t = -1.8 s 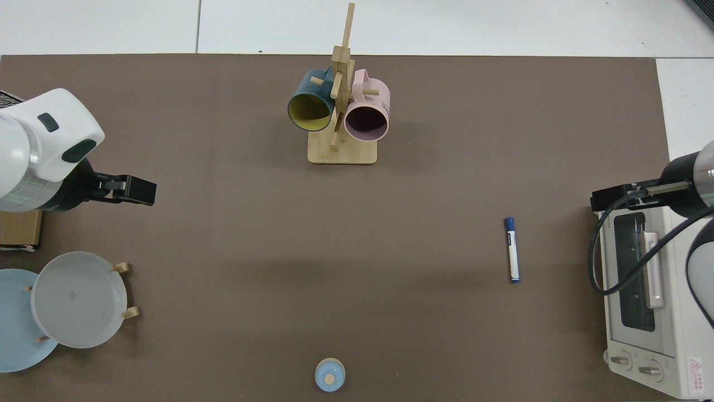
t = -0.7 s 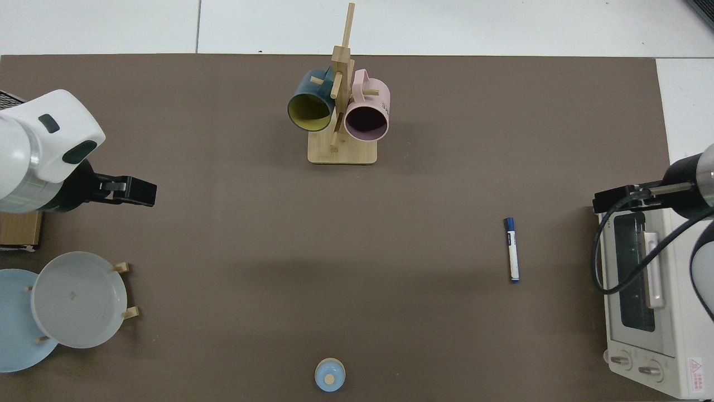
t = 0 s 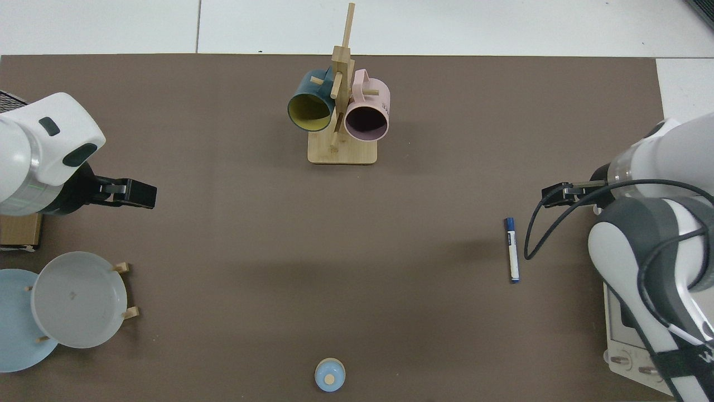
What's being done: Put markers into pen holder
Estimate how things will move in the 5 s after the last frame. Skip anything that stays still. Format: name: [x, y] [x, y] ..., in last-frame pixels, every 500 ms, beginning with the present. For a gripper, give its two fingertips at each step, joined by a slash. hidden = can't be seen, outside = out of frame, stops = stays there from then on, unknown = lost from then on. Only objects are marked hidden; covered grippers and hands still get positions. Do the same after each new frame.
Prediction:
white marker with blue cap: [512, 250] [512, 250] [512, 250] [512, 250] [504, 238] [447, 223] [375, 212] [316, 206] [291, 206] [281, 209] [281, 209]
robot's left gripper: [149, 202]/[90, 199] [150, 203]/[91, 199] [151, 206]/[92, 202] [151, 206]/[92, 202] [151, 209]/[91, 205] [153, 218]/[100, 197] [152, 214]/[125, 162] [195, 238]/[187, 181] [236, 253]/[233, 194] [248, 246]/[247, 201] [256, 218]/[255, 207]
robot's right gripper: [573, 210]/[528, 209] [544, 228]/[503, 229] [535, 233]/[496, 232] [520, 233]/[506, 233] [508, 219]/[502, 217] [468, 198]/[462, 193] [386, 207]/[382, 199] [329, 204]/[328, 195] [302, 213]/[300, 203] stops

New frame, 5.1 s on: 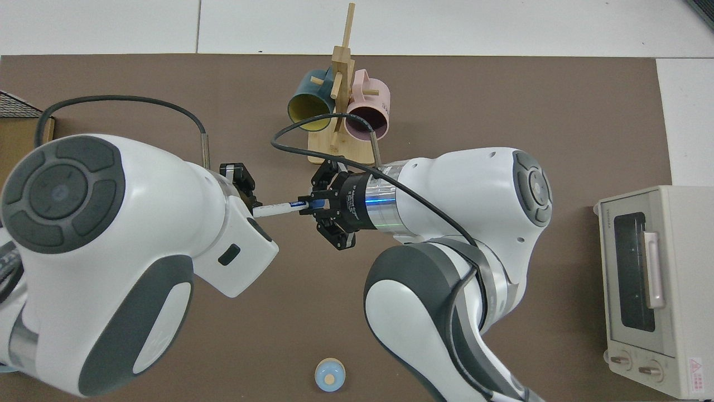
white marker with blue cap: [281, 209] [281, 209] [271, 209] [199, 202] [124, 190] [51, 183] hidden hidden hidden hidden hidden
robot's left gripper: [256, 218]/[255, 207] [255, 218]/[255, 207] [246, 218]/[246, 207] [171, 213]/[170, 203] [66, 204]/[64, 194] outside outside outside outside outside outside
robot's right gripper: [303, 212]/[301, 202] [304, 218]/[301, 197] [325, 233]/[312, 181] [405, 213]/[373, 176] [519, 185]/[472, 165] [614, 174]/[558, 170] [633, 203]/[574, 211] [648, 203]/[591, 211] [635, 208]/[579, 217] [633, 212]/[578, 221] [641, 212]/[585, 220]

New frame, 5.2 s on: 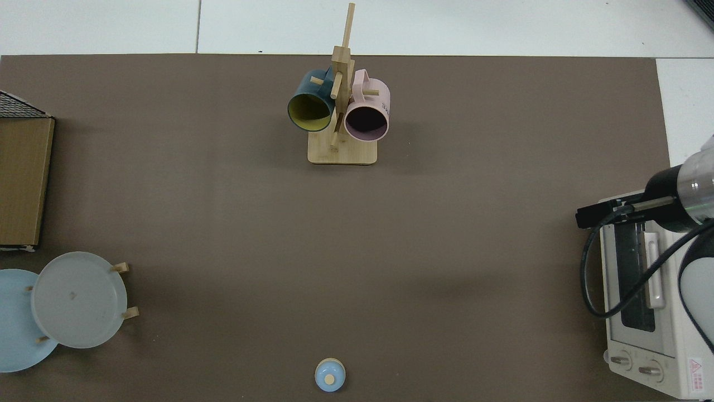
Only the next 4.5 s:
robot's left gripper: outside outside outside [26, 219]/[22, 167] [98, 208]/[97, 154] [112, 197]/[109, 141] [124, 201]/[98, 153] [130, 213]/[80, 187] [139, 208]/[84, 197] [126, 208]/[69, 199]

